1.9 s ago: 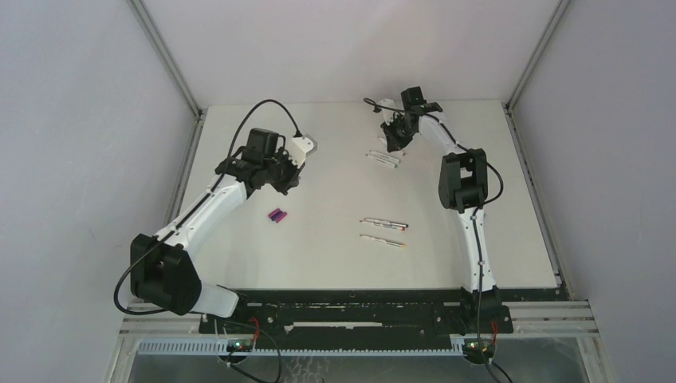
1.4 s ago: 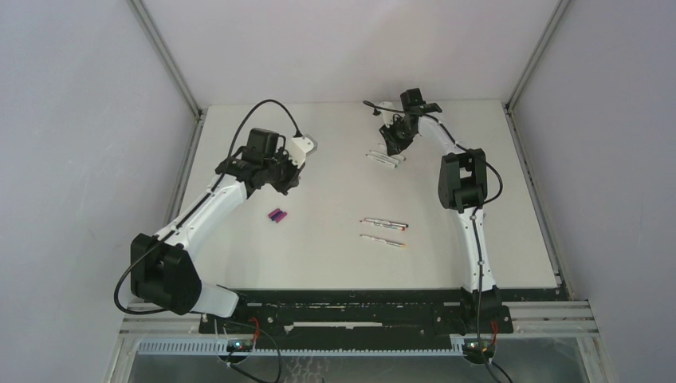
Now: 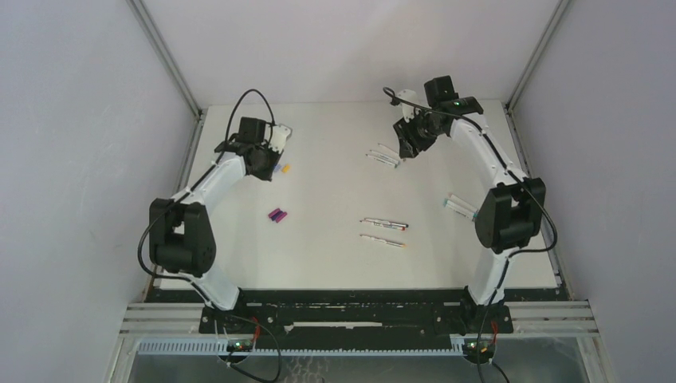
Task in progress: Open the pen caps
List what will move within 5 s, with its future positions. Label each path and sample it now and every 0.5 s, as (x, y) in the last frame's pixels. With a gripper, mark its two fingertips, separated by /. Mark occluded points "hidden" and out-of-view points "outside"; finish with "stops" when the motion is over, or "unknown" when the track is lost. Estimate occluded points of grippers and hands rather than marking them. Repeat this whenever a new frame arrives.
robot's left gripper: (270, 175)/(270, 175) (268, 163)/(268, 163) (274, 166)/(274, 166) (275, 170)/(275, 170) (274, 171)/(276, 171) (272, 170)/(277, 172) (262, 153)/(275, 157) (247, 161)/(272, 170) (239, 165)/(267, 177) (242, 172)/(270, 185) (243, 172)/(271, 185)
robot's right gripper: (400, 156)/(408, 148) (400, 187)/(410, 175) (401, 192)/(411, 179) (399, 191)/(410, 177) (399, 192)/(410, 178) (399, 192)/(410, 177) (402, 192)/(414, 177) (420, 204)/(432, 188) (435, 213)/(446, 198) (442, 216)/(452, 203) (444, 216)/(451, 207)

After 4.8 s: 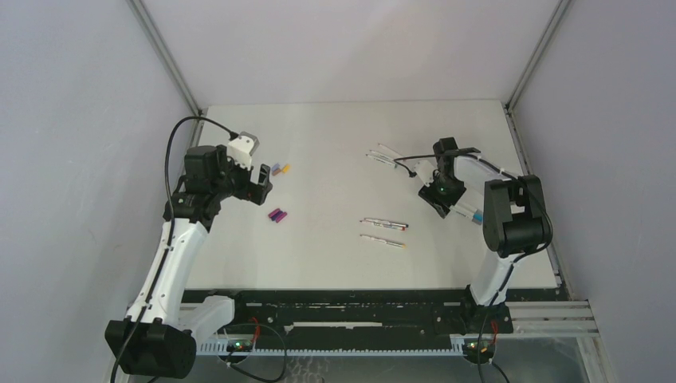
white pen body: (459, 212) (461, 216) (458, 220) (445, 205) (424, 174) (400, 159) (383, 153) (384, 155) (384, 153) (381, 152) (373, 152)
grey pen cap: (476, 221) (476, 222) (473, 229) (456, 216) (429, 188) (399, 174) (377, 167) hidden hidden hidden hidden
robot's left gripper: (243, 172)/(271, 185) (244, 172)/(271, 185) (245, 172)/(272, 185) (249, 174)/(275, 188) (254, 169)/(280, 183) (285, 144)/(310, 164) (331, 146)/(354, 168) (358, 164)/(378, 185) (367, 172)/(378, 184) (367, 173)/(376, 182) (366, 175)/(366, 175)
robot's right gripper: (443, 215)/(452, 204) (445, 216)/(450, 210) (447, 215)/(448, 214) (439, 201)/(440, 199) (418, 157)/(419, 156) (395, 134)/(397, 134) (386, 134)/(388, 134) (390, 140)/(391, 141) (389, 137)/(390, 137) (384, 140)/(385, 141) (383, 141)/(384, 142)

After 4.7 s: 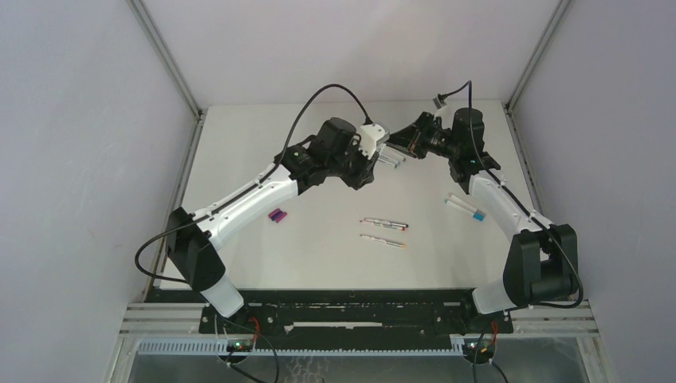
white pen body: (380, 151) (365, 153) (351, 156) (350, 173) (355, 189) (355, 194) (356, 198) (357, 201) (358, 193) (358, 188) (354, 198)
grey pen cap: hidden hidden hidden hidden hidden hidden hidden (339, 203) (339, 191) (343, 181) (338, 191)
robot's left gripper: (369, 175)/(374, 180) (367, 176)/(367, 176) (337, 162)/(338, 162) (331, 192)/(331, 192) (339, 206)/(339, 207) (340, 211)/(340, 211) (341, 215)/(341, 215) (337, 204)/(340, 212) (331, 192)/(336, 210) stops
robot's right gripper: (382, 141)/(383, 142) (382, 137)/(389, 144) (409, 132)/(425, 122) (386, 177)/(396, 145) (374, 211)/(368, 181) (364, 204)/(360, 178) (360, 198)/(360, 196) (361, 202)/(360, 199) (359, 197)/(359, 194) (358, 200)/(358, 198) (355, 210)/(354, 207)

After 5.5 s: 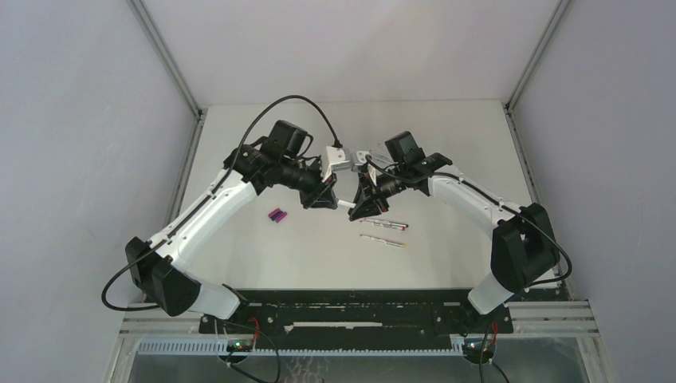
white pen body: (350, 205) (350, 205) (350, 202) (351, 200) (351, 197) (351, 195) (355, 190) (362, 187) (362, 187) (363, 184) (368, 173)
robot's left gripper: (337, 204)/(338, 207) (336, 204)/(337, 206) (336, 202)/(336, 205) (338, 199)/(338, 201) (338, 196)/(339, 198) (337, 194)/(337, 196) (325, 191)/(326, 192) (308, 190)/(309, 192) (291, 183)/(292, 184) (278, 170)/(279, 171) (273, 171)/(275, 172)
robot's right gripper: (349, 217)/(348, 214) (349, 216)/(348, 213) (349, 214)/(348, 212) (351, 208)/(351, 206) (352, 206)/(352, 204) (352, 205)/(351, 203) (358, 197)/(358, 195) (368, 200)/(368, 198) (368, 200)/(368, 198) (369, 199)/(370, 197) (375, 184)/(376, 182)

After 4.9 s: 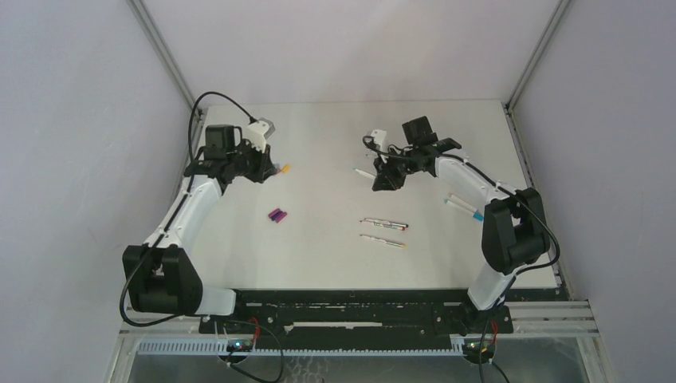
white pen body: (368, 175) (373, 167) (374, 164) (376, 163) stops
robot's right gripper: (374, 187)/(375, 185) (380, 178)/(381, 176) (381, 177)/(382, 174) stops

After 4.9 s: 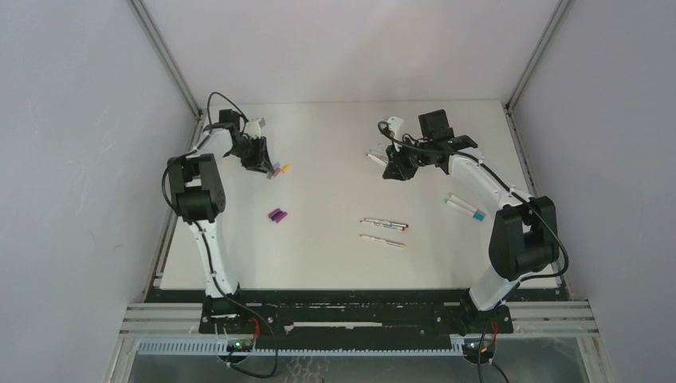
robot's left gripper: (268, 171)/(273, 171) (259, 163)/(274, 162) (248, 158)/(270, 159) (242, 171)/(266, 178) (235, 191)/(262, 200) (229, 186)/(257, 195) stops

